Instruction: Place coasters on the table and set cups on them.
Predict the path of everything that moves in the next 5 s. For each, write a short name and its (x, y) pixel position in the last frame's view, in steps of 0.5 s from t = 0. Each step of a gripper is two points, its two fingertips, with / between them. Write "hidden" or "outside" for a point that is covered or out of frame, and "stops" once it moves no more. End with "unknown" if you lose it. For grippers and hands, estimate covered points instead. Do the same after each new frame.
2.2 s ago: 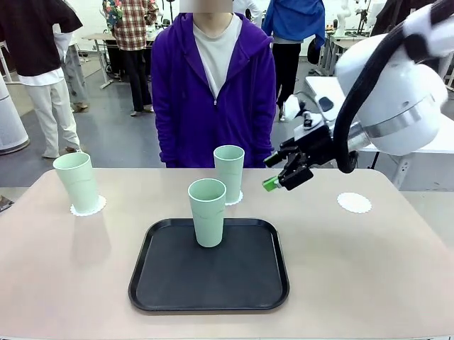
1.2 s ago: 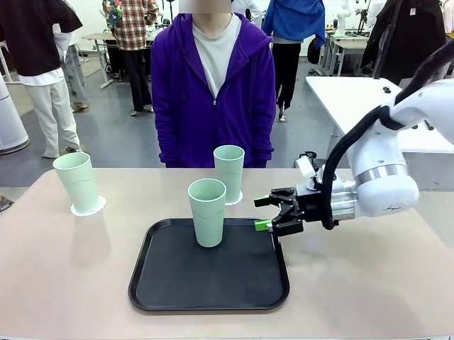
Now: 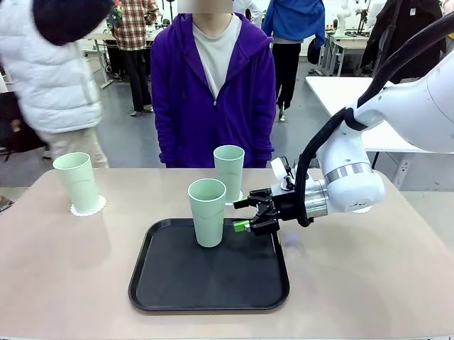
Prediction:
light green cup: (207, 212) (207, 212) (207, 212) (204, 211) (201, 212) (198, 211) (194, 210) (196, 198) (206, 143) (229, 127) (254, 119)
robot's right gripper: (234, 206)/(234, 226) (226, 207)/(226, 227) (220, 209)/(220, 229) (211, 210)/(212, 230) (202, 213)/(203, 233) (194, 215)/(195, 235) (187, 222)/(187, 228) (189, 214)/(189, 230) (201, 161)/(197, 175) (215, 124)/(208, 136) (218, 129)/(212, 141)

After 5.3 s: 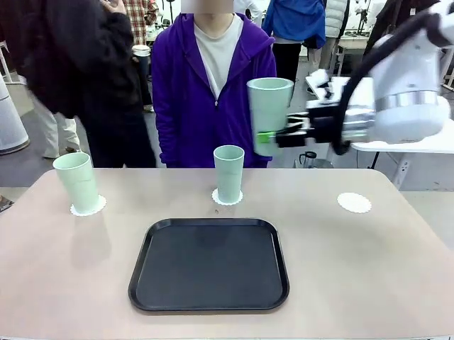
light green cup: (270, 115) (355, 115) (373, 121) (385, 124) (389, 124) (382, 136) (372, 155) (367, 166) (364, 171) (363, 174) (363, 177)
robot's right gripper: (259, 127)/(253, 138) (340, 126)/(334, 135) (362, 133)/(355, 141) (378, 134)/(370, 142) (379, 134)/(370, 142) (372, 134)/(366, 143) (362, 161)/(357, 172) (357, 172)/(352, 182) (355, 177)/(350, 187) (352, 182)/(348, 192) (354, 183)/(350, 195)

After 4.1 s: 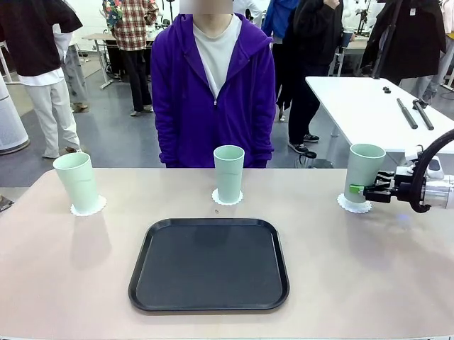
robot's right gripper: (354, 178)/(350, 188) (352, 183)/(348, 193) (354, 183)/(350, 195) (355, 187)/(352, 200) (361, 190)/(358, 204) (385, 192)/(381, 205) (422, 161)/(410, 172) (426, 140)/(402, 150) (417, 148)/(392, 160) stops

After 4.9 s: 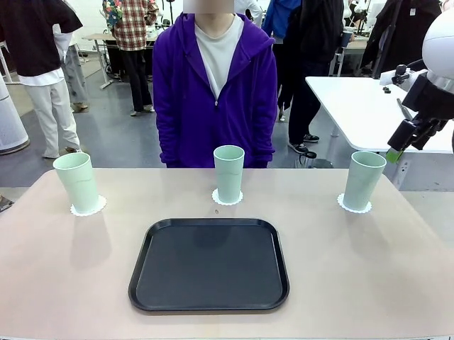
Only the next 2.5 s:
robot's right gripper: (416, 148)/(391, 159) (416, 148)/(391, 159) outside/(437, 151) outside outside outside

